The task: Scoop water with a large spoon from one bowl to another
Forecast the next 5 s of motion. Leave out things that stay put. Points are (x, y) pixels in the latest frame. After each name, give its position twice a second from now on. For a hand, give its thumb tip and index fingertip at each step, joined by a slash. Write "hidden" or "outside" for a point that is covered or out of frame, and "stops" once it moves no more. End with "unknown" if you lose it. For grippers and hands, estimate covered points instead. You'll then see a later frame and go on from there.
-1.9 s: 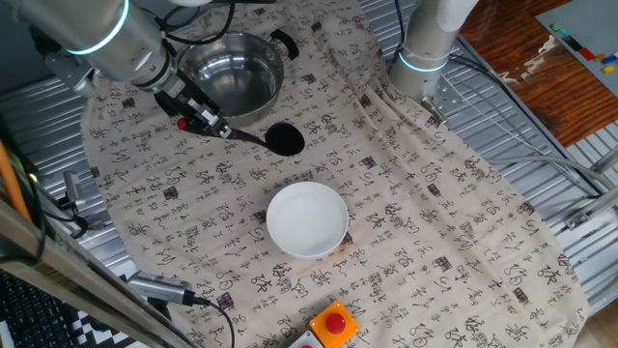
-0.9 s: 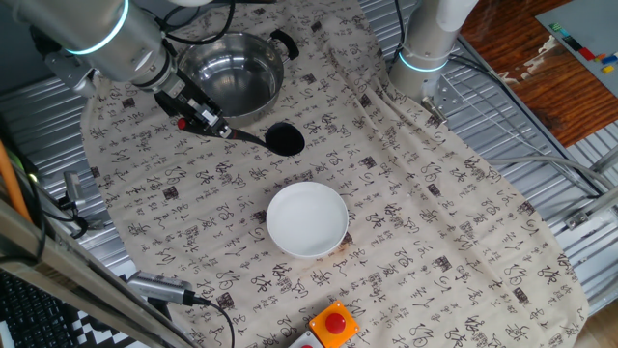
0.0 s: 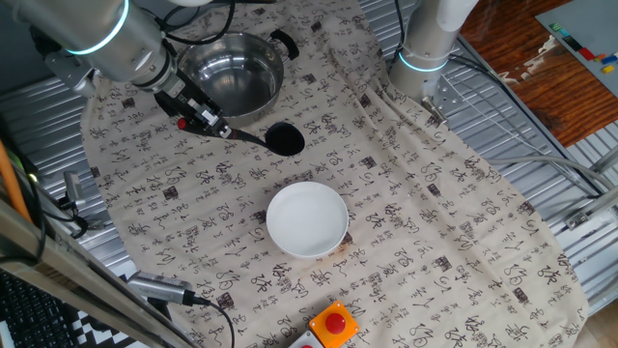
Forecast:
hand on the right: outside outside outside outside outside outside outside outside outside (495, 326)/(471, 333) (376, 252)/(355, 265)

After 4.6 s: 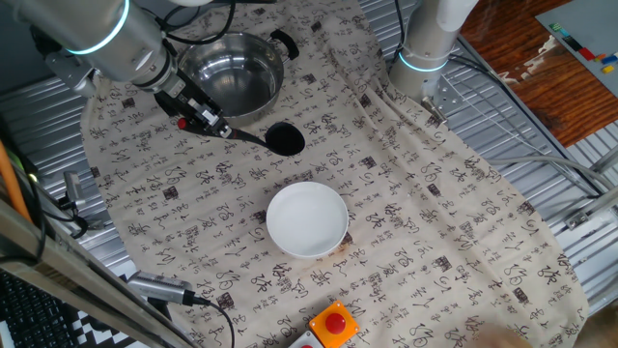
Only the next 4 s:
white bowl: (307, 219) (307, 219) (306, 216) (295, 176) (293, 170) (290, 163) (287, 156) stops
hand on the right: (495, 326)/(471, 333) (346, 233)/(326, 247) (339, 229)/(321, 245) (325, 189)/(309, 201) (322, 184)/(307, 196) (319, 176)/(304, 189) (315, 169)/(301, 182) (316, 164)/(304, 180) (317, 161)/(305, 180)
second person's hand: outside outside outside outside outside outside (50, 282)/(77, 294) (68, 293)/(93, 304) (75, 298)/(99, 308)

